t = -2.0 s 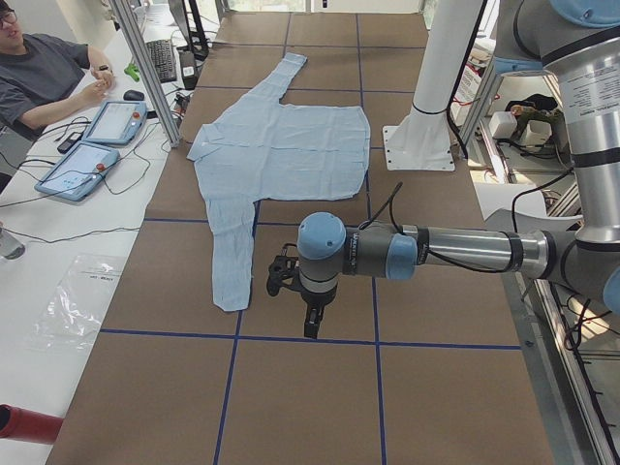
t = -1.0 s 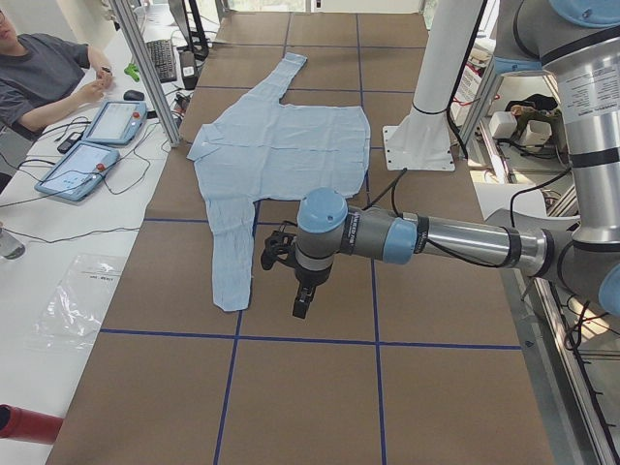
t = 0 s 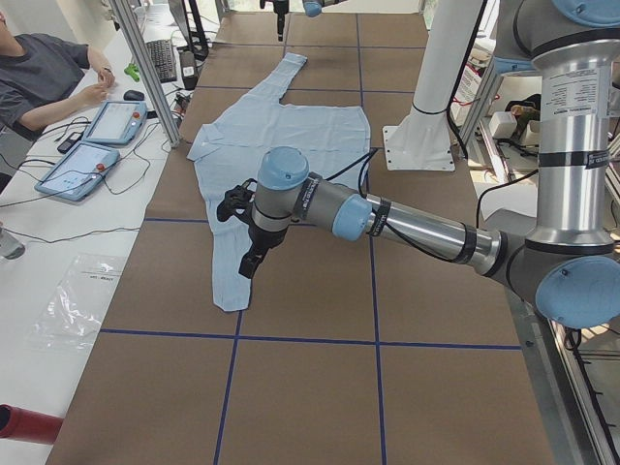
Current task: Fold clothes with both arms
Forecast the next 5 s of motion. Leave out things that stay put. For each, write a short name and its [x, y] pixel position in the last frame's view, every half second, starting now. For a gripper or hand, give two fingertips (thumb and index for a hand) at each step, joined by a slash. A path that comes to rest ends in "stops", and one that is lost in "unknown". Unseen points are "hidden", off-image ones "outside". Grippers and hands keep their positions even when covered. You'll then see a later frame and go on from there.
robot's right gripper: [282, 41]/[282, 33] [286, 53]/[289, 44] [291, 57]/[293, 49] [293, 57]/[294, 53] [291, 55]/[291, 55] [281, 52]/[282, 52] [270, 71]/[270, 71] [261, 90]/[261, 90] [258, 116]/[258, 115] [265, 139]/[265, 138] [271, 150]/[271, 149]

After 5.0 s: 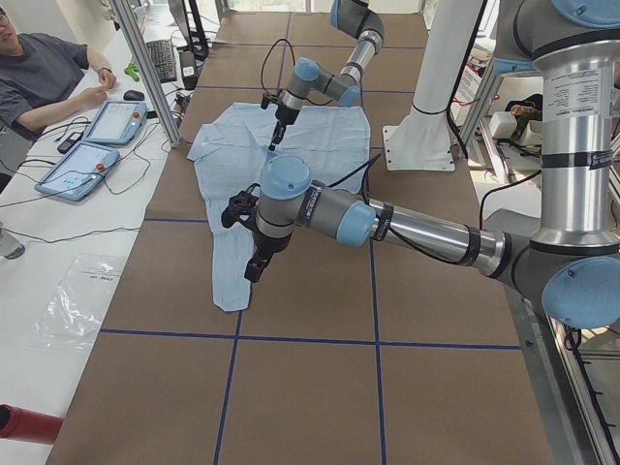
human hand on the left: [103, 86]/[108, 91] [102, 85]/[108, 89] [102, 83]/[108, 88] [102, 84]/[108, 88] [102, 85]/[108, 90] [91, 86]/[97, 92] [81, 87]/[87, 94] [67, 97]/[72, 105] [47, 123]/[52, 128] [41, 130]/[46, 136] [41, 130]/[46, 136]
human hand on the right: [102, 80]/[107, 91] [102, 81]/[107, 91] [102, 81]/[107, 91] [102, 81]/[107, 91] [102, 80]/[107, 90] [104, 79]/[110, 86] [105, 77]/[113, 83] [91, 67]/[96, 69] [54, 44]/[52, 40] [40, 37]/[37, 30] [38, 37]/[36, 29]
robot's left gripper: [255, 278]/[274, 251] [255, 278]/[274, 251] [256, 277]/[274, 249] [251, 273]/[271, 246] [240, 292]/[258, 263] [232, 303]/[246, 274] [233, 307]/[241, 278] [228, 304]/[234, 280] [228, 304]/[235, 282] [232, 308]/[238, 288] [236, 310]/[242, 290]
robot's right gripper: [271, 150]/[271, 150] [274, 157]/[275, 150] [270, 154]/[272, 142] [255, 121]/[257, 108] [257, 79]/[257, 68] [271, 50]/[269, 41] [282, 39]/[279, 29] stops

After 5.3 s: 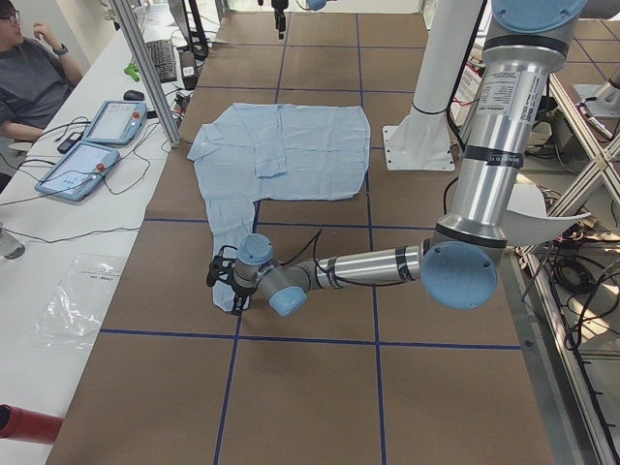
light blue shirt: [269, 170] [269, 170] [269, 169] [269, 168] [271, 165] [273, 161] [276, 157] [277, 155] stops
human hand on the right: [37, 37]/[35, 28] [55, 39]/[51, 32] [76, 59]/[75, 57] [97, 81]/[101, 85] [107, 90]/[113, 96] stops
robot's left gripper: [237, 311]/[242, 291] [238, 309]/[244, 292] [240, 308]/[245, 292] [242, 296]/[242, 294] [238, 259]/[239, 257] [245, 205]/[245, 204] [264, 153]/[264, 152] [275, 126]/[275, 124] [287, 122]/[287, 121] [299, 123]/[299, 120] [306, 127]/[306, 108]

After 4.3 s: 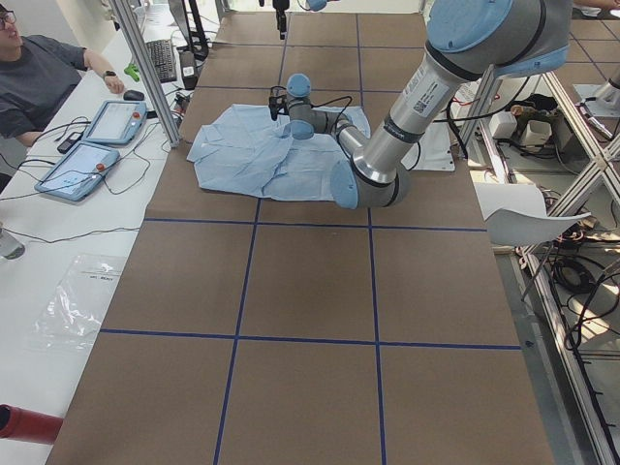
robot's left gripper: [295, 124]/[294, 123] [305, 124]/[304, 112] [309, 133]/[309, 113] [317, 147]/[319, 128] [324, 169]/[327, 149] [337, 190]/[339, 171] [349, 199]/[349, 182] [349, 194]/[350, 192] stops
robot's right gripper: [283, 39]/[281, 30] [283, 39]/[280, 30] [283, 41]/[282, 31] [301, 56]/[302, 47] [327, 76]/[329, 67] [345, 90]/[346, 80] [347, 92]/[349, 81] [347, 92]/[349, 82] [349, 93]/[351, 83] [353, 99]/[356, 89] [357, 104]/[359, 96]

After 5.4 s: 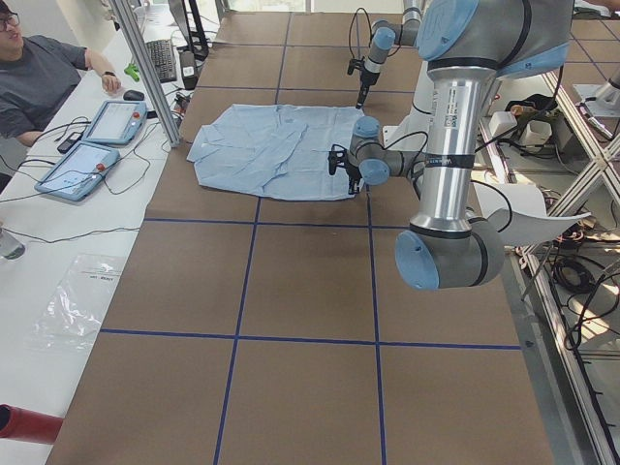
light blue shirt: [280, 152] [280, 152] [281, 151] [282, 148] [286, 146] [299, 144] [312, 142] [303, 142] [295, 143] [292, 144] [289, 144]
human hand on the left: [40, 133]/[43, 138] [40, 133]/[43, 138] [40, 133]/[43, 138] [40, 133]/[43, 138] [40, 132]/[43, 137] [40, 132]/[44, 136] [40, 131]/[45, 135] [40, 108]/[46, 112] [41, 84]/[45, 86] [42, 58]/[40, 55] [44, 40]/[35, 32]
human hand on the right: [103, 86]/[108, 95] [104, 88]/[109, 96] [105, 89]/[110, 97] [105, 89]/[110, 96] [106, 89]/[111, 96] [106, 89]/[113, 96] [107, 89]/[114, 97] [95, 85]/[102, 91] [88, 82]/[95, 88] [95, 84]/[101, 91] [100, 86]/[106, 94]
robot's left gripper: [350, 194]/[350, 194] [351, 193]/[351, 193] [351, 193]/[351, 193] [351, 190]/[351, 190] [363, 171]/[363, 171] [393, 137]/[393, 137] [375, 134]/[375, 134] [325, 134]/[324, 134] [291, 146]/[291, 146] [275, 164]/[275, 164] [263, 168]/[263, 168]
robot's right gripper: [358, 108]/[359, 101] [357, 109]/[359, 104] [356, 112]/[357, 107] [355, 109]/[355, 109] [360, 93]/[360, 93] [382, 64]/[382, 64] [365, 60]/[365, 60] [322, 58]/[322, 58] [291, 74]/[291, 74] [280, 91]/[280, 91] [273, 85]/[273, 85]

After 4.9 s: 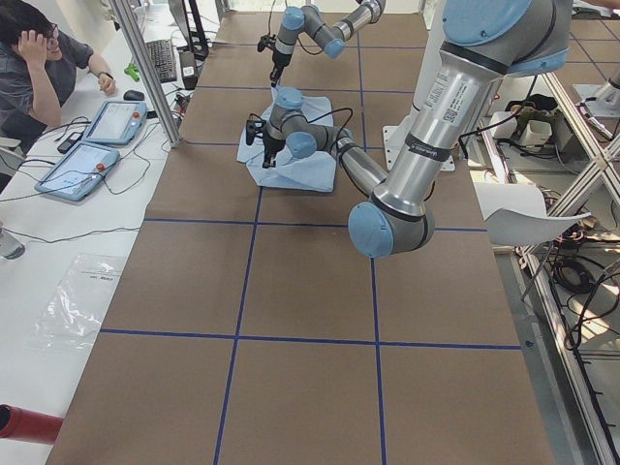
human hand on the left: [44, 39]/[36, 31] [45, 42]/[34, 35] [46, 45]/[33, 40] [68, 59]/[62, 57] [90, 73]/[91, 75] [110, 85]/[116, 90] stops
robot's left gripper: [265, 167]/[265, 167] [260, 175]/[260, 175] [259, 177]/[259, 175] [272, 177]/[275, 159] [297, 179]/[300, 158] [321, 189]/[321, 169] [327, 191]/[325, 173] [330, 190]/[329, 175] [328, 190]/[327, 179] [324, 192]/[323, 181] [324, 186]/[324, 180]
robot's right gripper: [274, 86]/[274, 86] [274, 86]/[274, 86] [276, 92]/[278, 90] [273, 91]/[278, 81] [273, 79]/[273, 67] stops

